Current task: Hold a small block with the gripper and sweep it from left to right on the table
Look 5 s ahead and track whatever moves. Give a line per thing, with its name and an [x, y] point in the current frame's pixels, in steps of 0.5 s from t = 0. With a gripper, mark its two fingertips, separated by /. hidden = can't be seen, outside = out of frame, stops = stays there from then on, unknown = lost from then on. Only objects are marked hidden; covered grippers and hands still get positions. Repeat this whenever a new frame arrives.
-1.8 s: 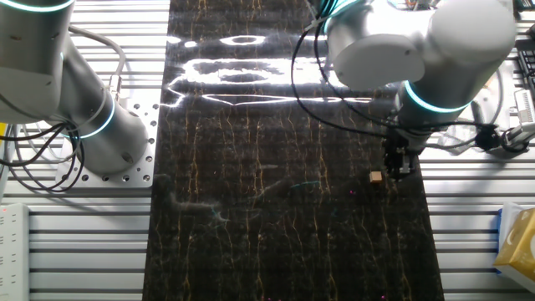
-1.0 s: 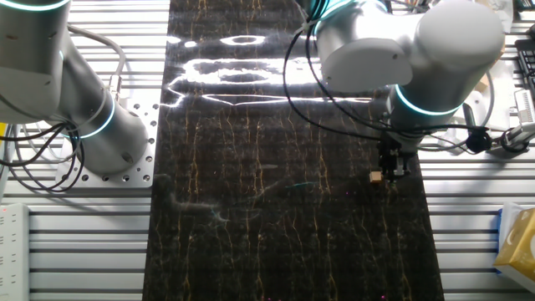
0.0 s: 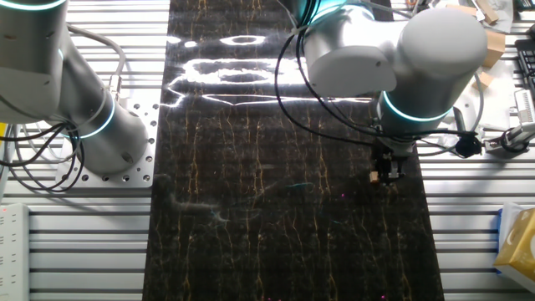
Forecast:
gripper: [379, 164]/[381, 180] [377, 166]/[380, 182] [377, 165]/[380, 181] [377, 165]/[380, 181] [377, 165]/[380, 181] [377, 169]/[379, 178] [375, 169]/[377, 176] [386, 162]/[387, 170] stops

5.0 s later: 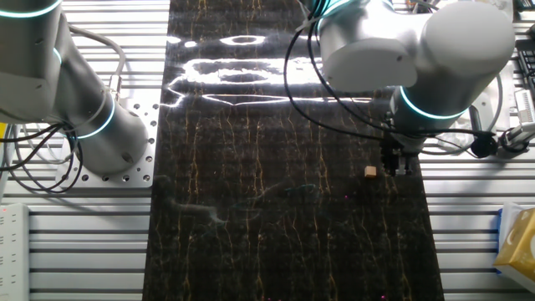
gripper: [386, 162]/[387, 170] [385, 162]/[386, 171] [385, 160]/[387, 174] [384, 159]/[386, 176] [381, 161]/[383, 178] [380, 162]/[381, 178] stops

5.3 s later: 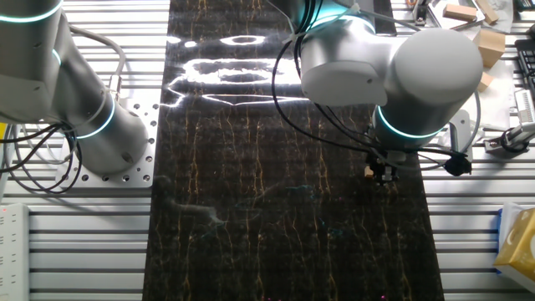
small wooden block: [370, 171] [370, 171] [369, 168] [368, 167] [368, 166] [368, 166] [368, 166] [368, 165] [368, 164] stops
gripper: [377, 162]/[377, 178] [377, 161]/[377, 177] [378, 157]/[377, 173] [377, 155]/[377, 171] [377, 154]/[377, 170] [377, 154]/[377, 170] [377, 154]/[376, 171] [377, 155]/[375, 171] [377, 154]/[376, 170] [377, 152]/[375, 168] [377, 150]/[375, 166]

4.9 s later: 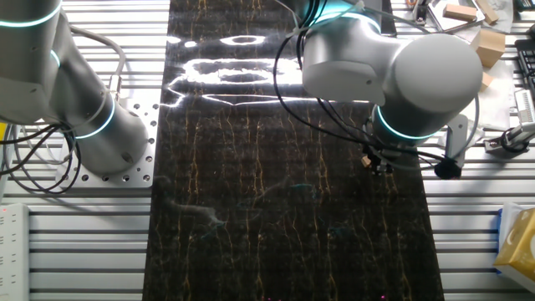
small wooden block: [367, 161] [366, 158] [365, 156] [363, 153] [362, 151] stops
gripper: [377, 150]/[375, 166] [377, 147]/[375, 163] [377, 145]/[374, 161] [377, 142]/[374, 158] [376, 137]/[373, 153] [375, 136]/[373, 151] [375, 142]/[374, 158] [372, 151]/[371, 159] [370, 148]/[368, 162] [370, 143]/[368, 159] [370, 140]/[367, 156]

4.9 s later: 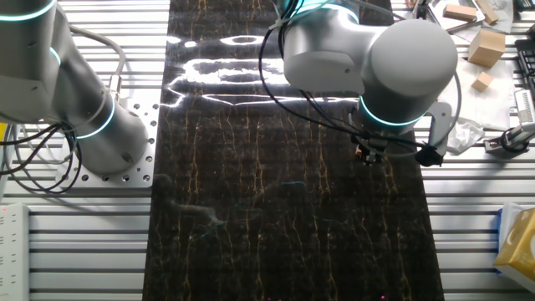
small wooden block: [361, 150] [361, 147] [361, 144] [361, 138] [360, 132] [359, 128] stops
gripper: [370, 141]/[367, 156] [370, 137]/[367, 152] [370, 133]/[367, 148] [372, 127]/[368, 143] [373, 119]/[370, 134] [372, 109]/[369, 123] [373, 104]/[370, 119] [374, 102]/[372, 116] [376, 105]/[374, 120] stops

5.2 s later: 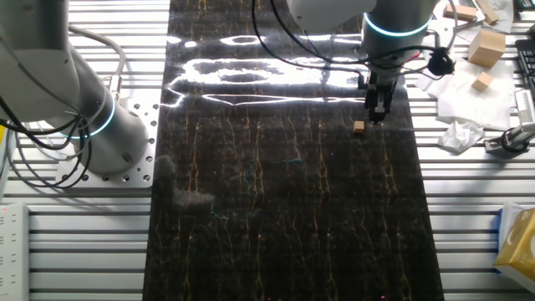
gripper: [373, 107]/[373, 121] [374, 107]/[375, 122] [372, 107]/[375, 122] [373, 107]/[375, 121] [372, 107]/[375, 122] [373, 107]/[375, 122] [372, 105]/[374, 124] [369, 105]/[372, 127] [369, 111]/[371, 126] [366, 112]/[368, 127] [362, 114]/[363, 128]

